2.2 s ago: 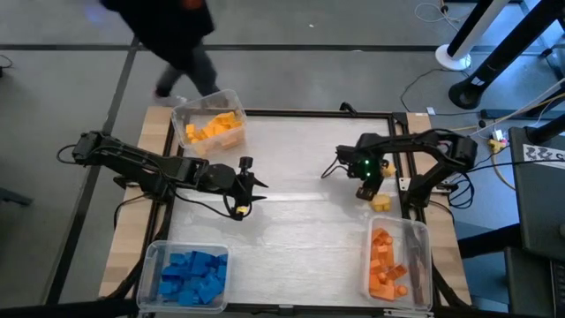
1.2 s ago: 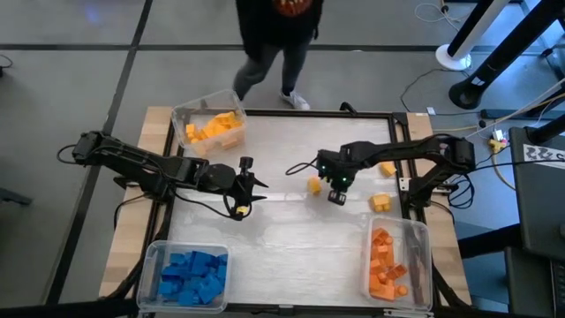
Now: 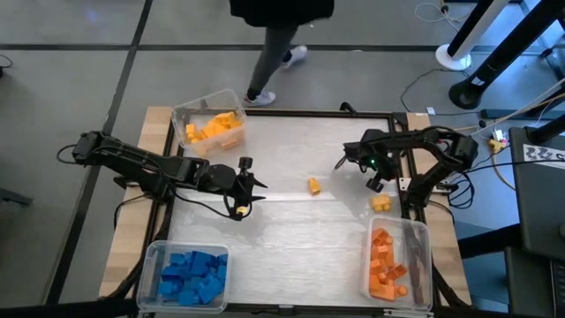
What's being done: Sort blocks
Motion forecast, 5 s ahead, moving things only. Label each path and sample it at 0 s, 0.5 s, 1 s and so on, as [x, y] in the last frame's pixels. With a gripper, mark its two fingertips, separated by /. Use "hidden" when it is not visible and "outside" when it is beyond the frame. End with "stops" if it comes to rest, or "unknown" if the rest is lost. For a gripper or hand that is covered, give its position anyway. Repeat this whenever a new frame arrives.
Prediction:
small yellow block: hidden hidden hidden [388, 164] hidden hidden [380, 157] [381, 157] [383, 157] [366, 163] hidden
robot's right gripper: [394, 178]/[394, 178] [398, 179]/[398, 179] [394, 171]/[394, 171] [384, 173]/[384, 173] [389, 167]/[389, 167] [390, 155]/[390, 155] [388, 151]/[388, 151] [386, 152]/[386, 152] [388, 155]/[388, 155] [372, 160]/[372, 160] [327, 172]/[327, 172]

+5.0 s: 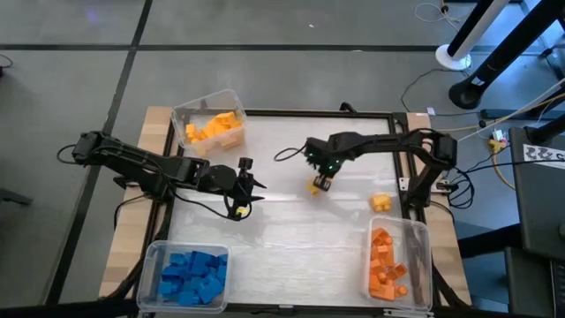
large yellow block: [380, 203] [380, 203] [380, 203] [380, 203] [383, 204] hidden hidden [313, 196] stops
robot's left gripper: [266, 188]/[264, 197] [266, 188]/[264, 197] [266, 188]/[264, 197] [265, 189]/[263, 197] [265, 189]/[263, 197] [265, 189]/[263, 197] [265, 189]/[264, 197] [271, 186]/[270, 195] [292, 184]/[293, 192] [297, 178]/[299, 184] [302, 184]/[304, 194]
robot's right gripper: [327, 172]/[327, 172] [332, 177]/[332, 177] [367, 189]/[367, 189] [379, 200]/[379, 200] [382, 204]/[382, 204] [357, 201]/[357, 201] [324, 198]/[324, 198] [309, 190]/[309, 190] [324, 174]/[324, 174] [331, 172]/[331, 172] [330, 172]/[330, 172]

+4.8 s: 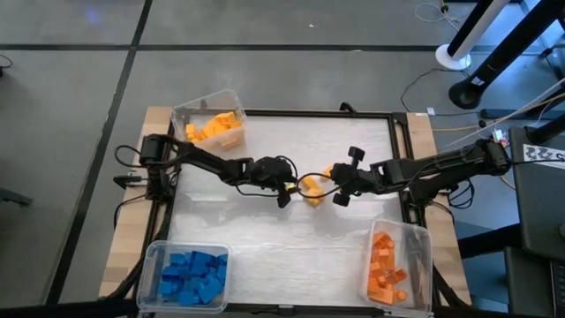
large yellow block: [314, 196] [314, 196] [314, 196] [315, 195] [317, 194] [320, 195] [323, 201] [317, 211] [307, 213] stops
robot's left gripper: [299, 183]/[301, 191] [303, 186]/[305, 196] [304, 192]/[305, 202] [308, 195]/[308, 204] [310, 202]/[310, 202] [313, 203]/[313, 203] [316, 205]/[316, 205] [318, 201]/[318, 201] [310, 206]/[310, 211] [303, 203]/[301, 215] [302, 207]/[299, 219]

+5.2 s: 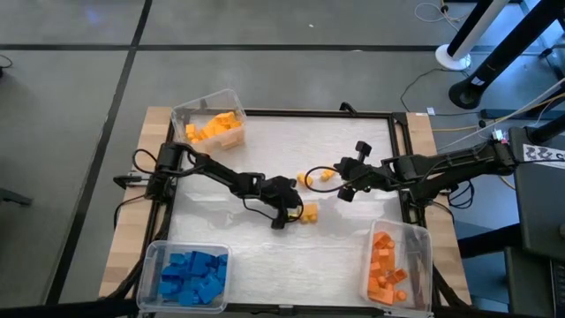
large yellow block: [307, 213] [312, 212] [316, 210] [316, 211] [316, 213] [315, 214] [315, 214] [315, 214] [317, 213] [321, 212] [320, 208]
robot's left gripper: [303, 208]/[300, 219] [306, 212]/[305, 214] [306, 209]/[305, 213] [308, 210]/[307, 218] [308, 210]/[307, 218] [307, 211]/[307, 219] [306, 223]/[304, 231] [308, 221]/[307, 229] [310, 216]/[309, 225] [320, 218]/[320, 225] [324, 219]/[324, 220]
robot's right gripper: [334, 166]/[334, 166] [334, 166]/[334, 166] [332, 172]/[332, 172] [327, 194]/[327, 194] [317, 201]/[317, 201] [313, 201]/[313, 201] [314, 201]/[314, 201] [313, 199]/[313, 199] [313, 199]/[313, 199] [313, 199]/[313, 199] [315, 193]/[315, 193]

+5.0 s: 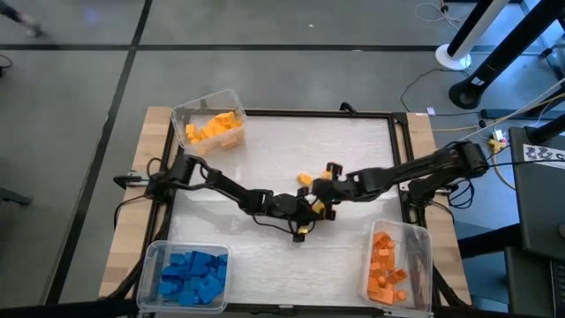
large yellow block: [320, 208] [323, 210] [324, 210] [324, 209] [325, 209] [327, 208] [327, 206] [331, 200] [315, 174] [261, 123] hidden
robot's left gripper: [324, 219]/[324, 220] [315, 215]/[314, 218] [315, 212]/[312, 221] [319, 201]/[316, 208] [322, 202]/[319, 209] [323, 201]/[321, 207] [324, 203]/[324, 204] [330, 201]/[330, 201] [326, 182]/[326, 182] [265, 121]/[265, 121] [203, 111]/[204, 112]
robot's right gripper: [315, 193]/[315, 193] [317, 181]/[317, 181] [318, 181]/[318, 181] [318, 180]/[318, 180] [318, 180]/[318, 180] [318, 180]/[318, 179] [318, 179]/[318, 179] [318, 179]/[318, 179] [313, 164]/[314, 164] [327, 152]/[327, 152] [326, 153]/[326, 153]

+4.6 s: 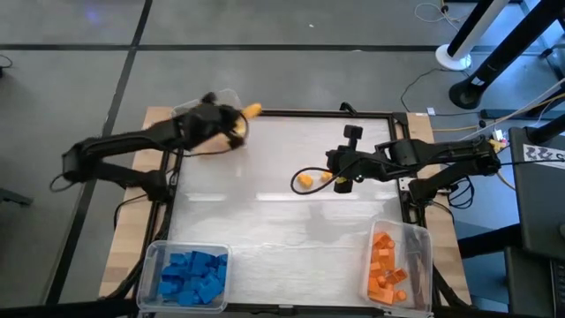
small yellow block: [305, 179] [305, 179] [305, 179] [305, 179] [305, 179] [305, 179] [305, 180] [304, 180] [293, 165] [273, 146] [228, 118]
large yellow block: [250, 112] hidden hidden [204, 122] [204, 122] [204, 122] [204, 122] [204, 122] [204, 122] [204, 122] hidden
robot's left gripper: [247, 113]/[247, 113] [202, 111]/[204, 114] [232, 112]/[237, 119] [284, 155]/[283, 164] [302, 179]/[300, 187] [307, 172]/[305, 185] [308, 176]/[306, 189] [309, 177]/[307, 189] [308, 177]/[307, 183] [277, 145]/[277, 152] [217, 111]/[221, 117]
robot's right gripper: [327, 153]/[327, 153] [326, 153]/[326, 153] [324, 156]/[324, 156] [318, 160]/[318, 160] [318, 160]/[318, 160] [318, 160]/[318, 160] [318, 160]/[318, 160] [317, 162]/[317, 162] [322, 159]/[322, 159] [338, 149]/[338, 149] [335, 160]/[335, 160]

